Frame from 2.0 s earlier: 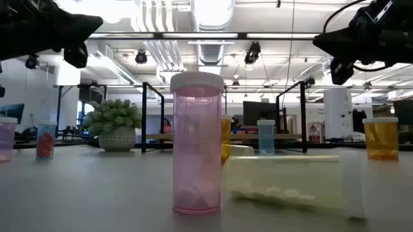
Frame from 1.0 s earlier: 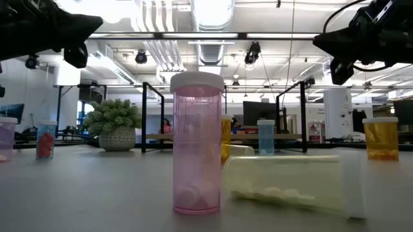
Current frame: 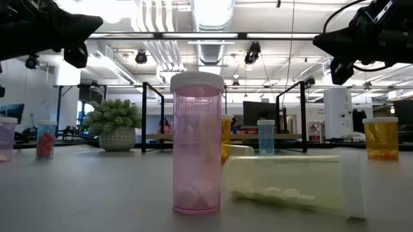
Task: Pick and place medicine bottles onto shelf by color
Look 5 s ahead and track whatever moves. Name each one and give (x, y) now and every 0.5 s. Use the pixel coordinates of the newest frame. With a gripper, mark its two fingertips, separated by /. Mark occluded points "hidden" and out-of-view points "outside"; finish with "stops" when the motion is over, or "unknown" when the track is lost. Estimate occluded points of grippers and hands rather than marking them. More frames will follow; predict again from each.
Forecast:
robot's right gripper: (309, 58)/(309, 58) (309, 58)/(309, 58) (309, 58)/(309, 58) (314, 13)/(314, 13) outside outside outside outside (249, 43)/(249, 43) (260, 91)/(260, 91) (270, 100)/(271, 100)

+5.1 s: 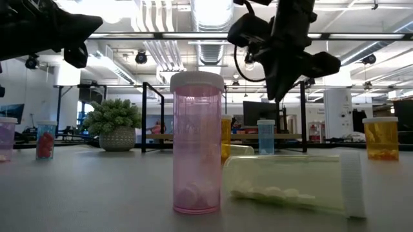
light blue pill bottle: (266, 137) (266, 137) (266, 137) (266, 137) (268, 137) (271, 137) (269, 133) (258, 122) (252, 114) (256, 114) (259, 115)
robot's right gripper: (274, 101)/(277, 102) (262, 109)/(279, 115) (259, 113)/(277, 119) (254, 114)/(270, 119) (259, 131)/(276, 134) (262, 132)/(277, 135) (265, 132)/(274, 134) (251, 111)/(259, 112) (246, 107)/(254, 108) (251, 110)/(256, 109) (256, 112)/(258, 111)

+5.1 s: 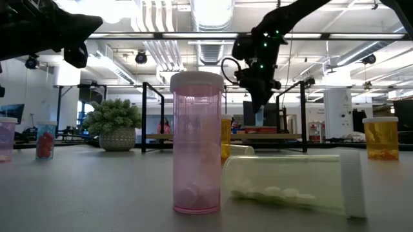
light blue pill bottle: (259, 115) (259, 116) (256, 118) (256, 124) stops
robot's right gripper: (256, 113)/(258, 112) (256, 113)/(257, 112) (253, 112)/(254, 112) (254, 121)/(255, 120) (258, 121)/(259, 121) (256, 120)/(256, 120) (256, 120)/(257, 120) (257, 120)/(257, 120) (257, 120)/(257, 120) (256, 122)/(257, 122) (253, 119)/(255, 119)

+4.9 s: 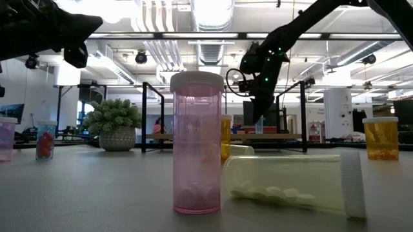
robot's right gripper: (254, 122)/(256, 121) (248, 105)/(255, 105) (249, 86)/(261, 88) (247, 80)/(261, 82) (258, 86)/(271, 87) (248, 105)/(261, 109) (239, 105)/(252, 111) (221, 83)/(238, 94) (214, 96)/(235, 109) (207, 130)/(230, 137) (197, 126)/(224, 132)

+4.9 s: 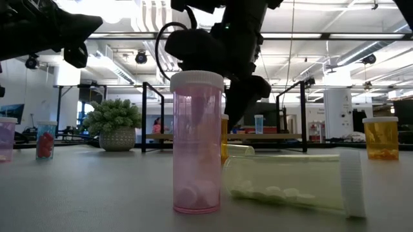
amber pill bottle: (217, 140) (217, 140) (221, 139) (230, 115) (232, 105) (234, 105) (238, 113) (242, 119) (240, 119) stops
robot's right gripper: (196, 125)/(223, 132) (200, 128)/(225, 133) (207, 128)/(223, 131) (217, 99)/(231, 104) (227, 99)/(236, 101) (229, 102)/(235, 102) (235, 113)/(240, 114) (238, 114)/(243, 115) (236, 114)/(241, 115) stops

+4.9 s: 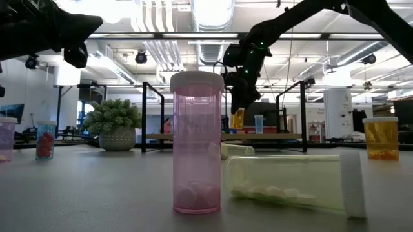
robot's right gripper: (234, 113)/(238, 115) (235, 115)/(239, 116) (236, 116)/(240, 118) (235, 117)/(239, 118) (235, 120)/(239, 121) (234, 121)/(238, 122) (233, 120)/(238, 122) (230, 119)/(235, 120) (228, 117)/(236, 119) (229, 96)/(241, 99) (255, 68)/(273, 70)

